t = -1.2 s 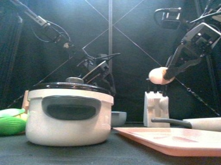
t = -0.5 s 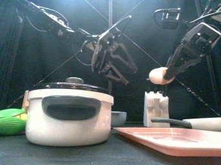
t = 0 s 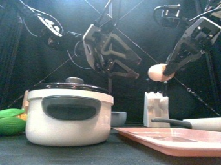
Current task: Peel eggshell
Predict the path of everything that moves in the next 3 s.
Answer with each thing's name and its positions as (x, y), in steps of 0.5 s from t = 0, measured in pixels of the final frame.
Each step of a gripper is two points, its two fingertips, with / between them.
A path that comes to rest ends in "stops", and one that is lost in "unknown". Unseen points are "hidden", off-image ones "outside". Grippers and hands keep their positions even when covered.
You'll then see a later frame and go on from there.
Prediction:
pale toy egg: (160, 72) (159, 71) (157, 73) (157, 73) (156, 74) (153, 75) (148, 74)
left gripper: (139, 62)/(138, 76) (149, 67)/(143, 78) (157, 66)/(149, 76) (159, 68)/(151, 76) (157, 70)/(151, 76) (153, 71)/(147, 77) (148, 70)/(143, 76)

